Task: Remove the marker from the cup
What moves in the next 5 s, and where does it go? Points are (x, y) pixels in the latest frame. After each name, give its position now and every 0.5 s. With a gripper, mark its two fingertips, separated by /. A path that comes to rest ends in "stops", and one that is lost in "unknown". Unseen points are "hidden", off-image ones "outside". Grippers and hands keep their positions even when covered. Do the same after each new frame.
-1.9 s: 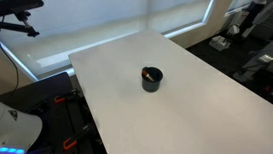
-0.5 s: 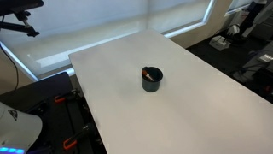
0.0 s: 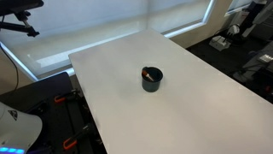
gripper: outside outside outside outside (82, 0)/outside (103, 14)/(87, 6) (110, 18)/(94, 9) (121, 31)/(107, 20) (128, 39)/(115, 28) (131, 44)/(119, 32) (139, 51)/(127, 39)

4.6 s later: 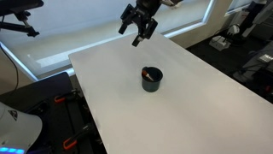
gripper: (134, 46)/(121, 34) (139, 51)/(127, 39) (138, 56)/(127, 44) (138, 59)/(127, 47) (140, 63)/(130, 50) (144, 66)/(134, 53) (144, 68)/(134, 55) (144, 70)/(135, 58) (145, 72)/(136, 60) (145, 74)/(136, 61) (145, 77)/(136, 64)

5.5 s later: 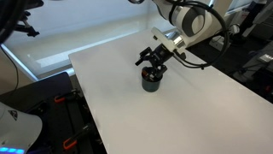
gripper: (145, 79)/(137, 66) (145, 79)/(136, 66) (141, 78)/(136, 71) (138, 75)/(138, 75) (139, 77)/(138, 75) (139, 76)/(139, 76) (144, 68)/(144, 68) (145, 65)/(141, 63) (150, 70)/(140, 62) (153, 71)/(141, 61) (153, 73)/(141, 63)

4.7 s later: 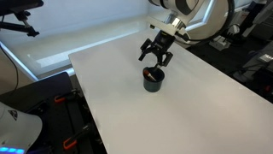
marker with orange cap: (151, 77) (151, 77) (151, 77) (151, 77) (151, 77) (153, 78) (155, 78) (157, 74) (156, 70) (153, 63) (145, 61)
gripper: (153, 71)/(141, 61) (154, 76)/(142, 65) (154, 78)/(143, 67) (153, 80)/(142, 69) (150, 80)/(142, 72) (147, 78)/(144, 75) (147, 78)/(145, 76) (151, 75)/(149, 72) (153, 66)/(150, 64) (149, 60)/(146, 59) (140, 55)/(137, 54)

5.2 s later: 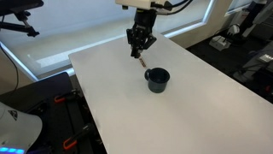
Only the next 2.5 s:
marker with orange cap: (142, 60) (140, 69) (138, 78) (139, 79) stops
gripper: (136, 58)/(133, 57) (132, 67)/(129, 65) (135, 75)/(132, 73) (136, 79)/(134, 78) (138, 80)/(133, 77) (140, 81)/(131, 75)

